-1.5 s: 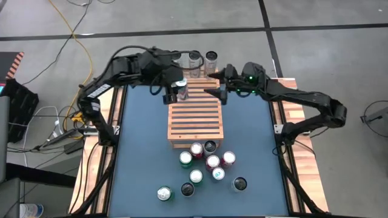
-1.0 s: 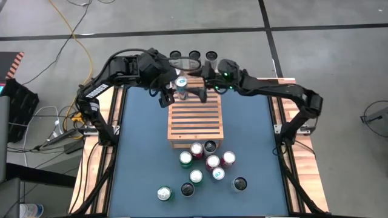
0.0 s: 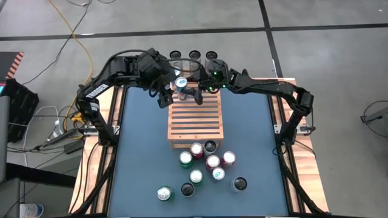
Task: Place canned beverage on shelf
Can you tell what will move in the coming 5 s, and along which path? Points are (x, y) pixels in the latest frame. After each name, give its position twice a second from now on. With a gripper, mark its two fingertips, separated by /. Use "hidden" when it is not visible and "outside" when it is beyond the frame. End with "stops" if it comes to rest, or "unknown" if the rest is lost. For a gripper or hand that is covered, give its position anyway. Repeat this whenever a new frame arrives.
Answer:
blue and silver slim can: (181, 88) (185, 84) (189, 79) (189, 81) (189, 84) (189, 85) (191, 84) stops
robot's right gripper: (181, 91)/(183, 81) (182, 90)/(183, 83) (189, 80)/(190, 73) (187, 82)/(188, 75) (186, 87)/(188, 81) (187, 83)/(191, 76) (197, 81)/(201, 76) (195, 81)/(199, 75) (194, 82)/(197, 76) (189, 85)/(193, 78) (189, 84)/(194, 76)

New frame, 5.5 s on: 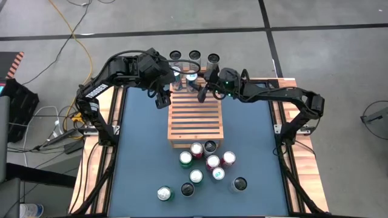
robot's left gripper: (169, 80)/(172, 91) (169, 80)/(172, 91) (169, 80)/(172, 91) (169, 80)/(172, 91) (169, 80)/(172, 92) (186, 95)/(189, 105) (196, 94)/(200, 102) (210, 98)/(211, 98) (207, 90)/(207, 90) (205, 95)/(205, 95) (205, 101)/(205, 101)
robot's right gripper: (189, 83)/(194, 74) (188, 79)/(193, 70) (188, 78)/(194, 69) (187, 73)/(193, 63) (192, 90)/(194, 86) (210, 78)/(210, 78) (219, 78)/(219, 78) (218, 83)/(218, 83) (221, 88)/(221, 88) stops

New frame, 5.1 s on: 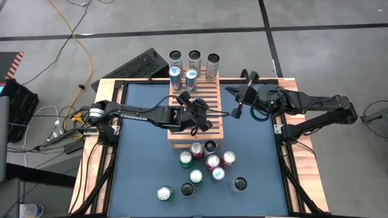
robot's left gripper: (205, 103)/(205, 103) (195, 92)/(195, 92) (193, 92)/(193, 92) (191, 93)/(191, 93) (195, 93)/(195, 93) (198, 93)/(198, 93) (198, 89)/(198, 89) (197, 85)/(197, 85) (194, 83)/(194, 83) (196, 84)/(196, 84) (201, 82)/(201, 82)
robot's right gripper: (225, 88)/(225, 88) (218, 85)/(218, 85) (204, 94)/(204, 94) (200, 95)/(200, 95) (223, 85)/(223, 85) (232, 85)/(232, 85) stops

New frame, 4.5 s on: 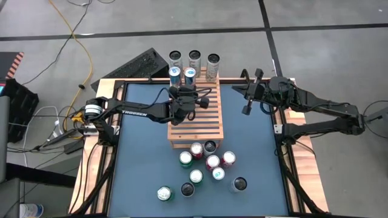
robot's left gripper: (196, 84)/(196, 84) (201, 82)/(201, 82) (198, 82)/(198, 82) (196, 80)/(196, 80) (202, 84)/(202, 84) (196, 74)/(197, 75) (165, 65)/(168, 67) (159, 73)/(162, 76) stops
robot's right gripper: (232, 87)/(232, 87) (232, 88)/(232, 88) (232, 89)/(232, 89) (231, 90)/(231, 90) (231, 90)/(231, 90) (226, 101)/(226, 101) (208, 93)/(208, 91) (190, 88)/(190, 88) (195, 84)/(195, 84) stops

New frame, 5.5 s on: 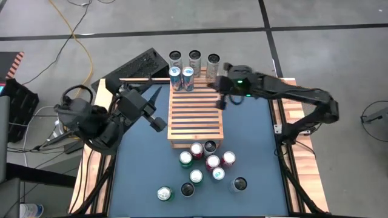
robot's left gripper: (153, 77)/(158, 81) (169, 90)/(174, 98) (187, 109)/(189, 114) (207, 154)/(208, 158) (219, 167)/(222, 177) (201, 152)/(202, 163) (185, 149)/(186, 156) (188, 145)/(189, 152) (188, 142)/(190, 149) (187, 151)/(188, 159) (195, 165)/(195, 173)
robot's right gripper: (207, 85)/(207, 85) (243, 77)/(244, 73) (257, 88)/(257, 82) (258, 107)/(258, 94) (261, 112)/(260, 100) (251, 116)/(249, 104) (250, 118)/(249, 106) (287, 113)/(281, 100) (263, 125)/(260, 114) (252, 131)/(250, 120) (250, 133)/(249, 122)

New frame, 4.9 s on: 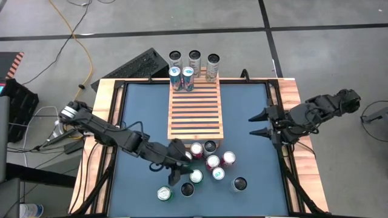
robot's left gripper: (193, 163)/(194, 172) (196, 163)/(197, 171) (198, 161)/(198, 174) (214, 161)/(212, 176) (229, 172)/(226, 186) (222, 167)/(220, 181) (223, 166)/(220, 181) (223, 169)/(220, 184) (223, 167)/(221, 182) (225, 166)/(223, 181) (224, 170)/(222, 184)
robot's right gripper: (250, 133)/(249, 122) (250, 133)/(249, 122) (248, 137)/(248, 126) stops

